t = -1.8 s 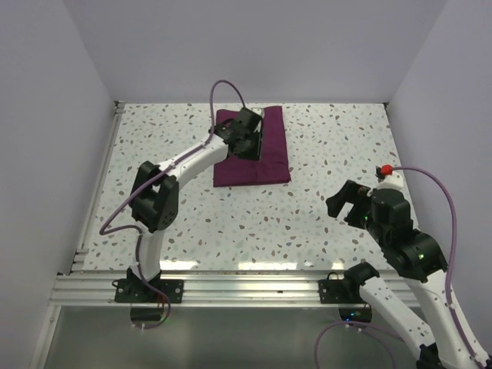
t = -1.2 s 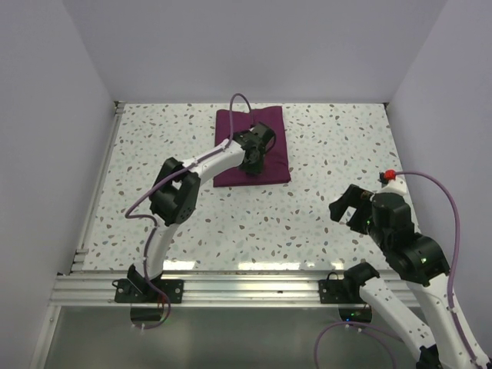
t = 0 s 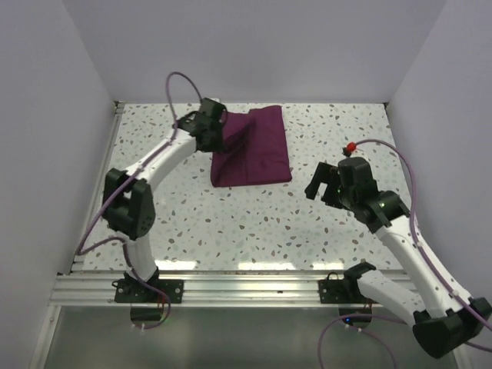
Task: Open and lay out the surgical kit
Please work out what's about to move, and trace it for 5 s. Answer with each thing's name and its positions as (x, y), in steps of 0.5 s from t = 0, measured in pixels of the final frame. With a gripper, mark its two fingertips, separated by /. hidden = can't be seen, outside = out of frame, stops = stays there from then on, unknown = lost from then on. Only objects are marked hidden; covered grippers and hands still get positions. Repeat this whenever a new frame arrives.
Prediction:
purple wrap cloth: (250, 147) (236, 149) (233, 149) (233, 149) (237, 151) (246, 154) (250, 156) stops
robot's left gripper: (219, 150)/(219, 150) (170, 190)/(194, 183) (171, 189)/(193, 183) (178, 186)/(181, 184) (176, 181)/(177, 181) (169, 179)/(170, 179) (153, 179)/(176, 171) (150, 135)/(173, 125) (159, 163)/(179, 155) stops
robot's right gripper: (307, 190)/(333, 197) (271, 163)/(296, 167) (238, 163)/(260, 163) (249, 171)/(251, 171) (255, 167)/(255, 167) (324, 169)/(324, 169) (329, 178)/(353, 180) (310, 137)/(333, 142) (318, 131)/(337, 137) (322, 139)/(337, 146) (327, 145)/(335, 150)

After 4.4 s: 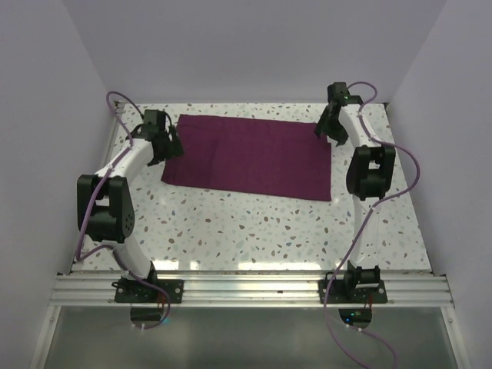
purple wrap cloth: (249, 157) (249, 157) (249, 157) (249, 157) (249, 157) (249, 158) (251, 166) (249, 185) (245, 197) stops
robot's left gripper: (159, 162)/(179, 155) (159, 161)/(179, 155) (159, 164)/(179, 158) (159, 163)/(178, 157) (158, 159)/(178, 152) (154, 151)/(175, 144) (152, 145)/(173, 137) (148, 154)/(170, 145) (147, 176)/(169, 166) (162, 151)/(183, 145) (168, 146)/(180, 142)
robot's right gripper: (321, 138)/(337, 145) (326, 145)/(336, 151) (329, 146)/(329, 146) (329, 147)/(329, 147) (327, 147)/(327, 147) (296, 163)/(296, 163) (298, 233)/(298, 233) (319, 261)/(319, 261) (311, 260)/(338, 263) (298, 206)/(323, 215) (310, 165)/(333, 175)

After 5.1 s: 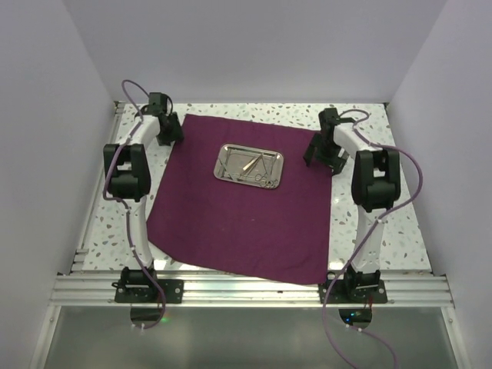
purple wrap cloth: (244, 200) (246, 198) (247, 191) (244, 189) (243, 190) (243, 190) (244, 189) stops
robot's left gripper: (171, 145)/(182, 141) (188, 143)/(189, 143) (178, 146)/(178, 146) (148, 150)/(168, 139) (147, 207)/(168, 194) (148, 243)/(165, 232) (150, 241)/(161, 232) (157, 222)/(157, 222) (151, 202)/(175, 190) (154, 205)/(177, 193) (161, 196)/(182, 186)
robot's right gripper: (310, 165)/(331, 175) (319, 156)/(323, 157) (312, 141)/(312, 141) (305, 142)/(322, 153) (309, 158)/(326, 169) (310, 160)/(328, 171) (309, 160)/(327, 170) (308, 158)/(326, 168) stops

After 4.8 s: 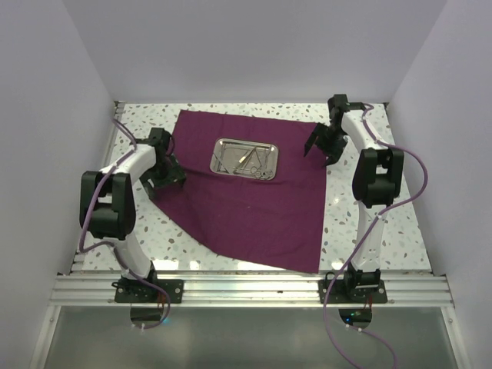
robot's left gripper: (159, 198)/(180, 187) (165, 194)/(182, 186) (174, 190)/(175, 190) (169, 196)/(169, 196) (150, 233)/(159, 228) (145, 225)/(171, 210) (158, 192)/(181, 182) (157, 186)/(179, 177) (156, 184)/(178, 176) (154, 177)/(176, 170) (157, 178)/(178, 170)
robot's right gripper: (306, 156)/(323, 166) (306, 156)/(323, 166) (306, 158)/(323, 168) (305, 158)/(321, 168) (303, 163)/(318, 173) (304, 162)/(320, 171) (325, 157)/(343, 165) (324, 155)/(335, 160) (322, 147)/(322, 147) (304, 129)/(304, 129) (308, 135)/(325, 146)

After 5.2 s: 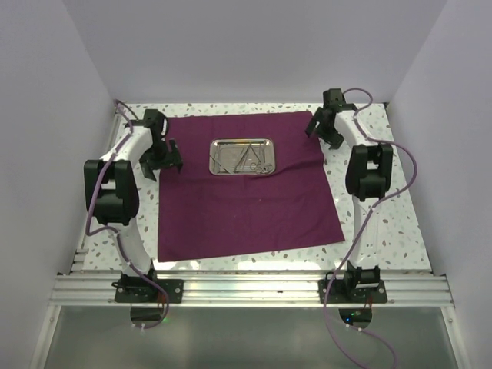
robot's left gripper: (157, 180)/(178, 172) (158, 199)/(182, 190) (167, 229)/(190, 218) (176, 234)/(192, 225) (192, 236)/(194, 235) (199, 243)/(199, 243) (183, 227)/(210, 219) (201, 152)/(222, 148) (218, 147)/(227, 146) (217, 161)/(227, 159) (217, 166)/(226, 163)
robot's right gripper: (311, 137)/(330, 148) (324, 167)/(347, 179) (316, 225)/(334, 232) (317, 222)/(324, 225) (318, 230)/(319, 230) (322, 242)/(322, 242) (317, 230)/(342, 242) (310, 197)/(336, 208) (302, 192)/(329, 200) stops

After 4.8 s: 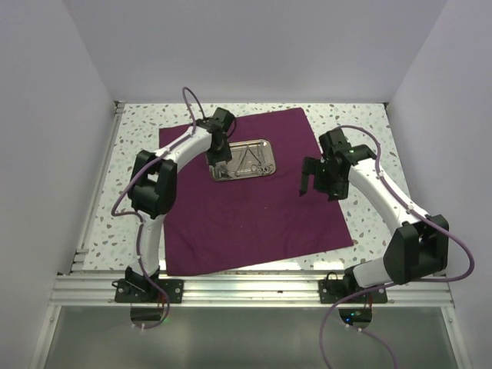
robot's left gripper: (217, 165)/(226, 163) (216, 169)/(225, 167) (220, 168)/(224, 167) (220, 166)/(221, 166) (219, 161)/(220, 161) (215, 165)/(216, 165) (220, 163)/(223, 163) (221, 163)/(226, 163) (223, 162)/(227, 161) (220, 144)/(224, 143) (223, 146)/(227, 146)

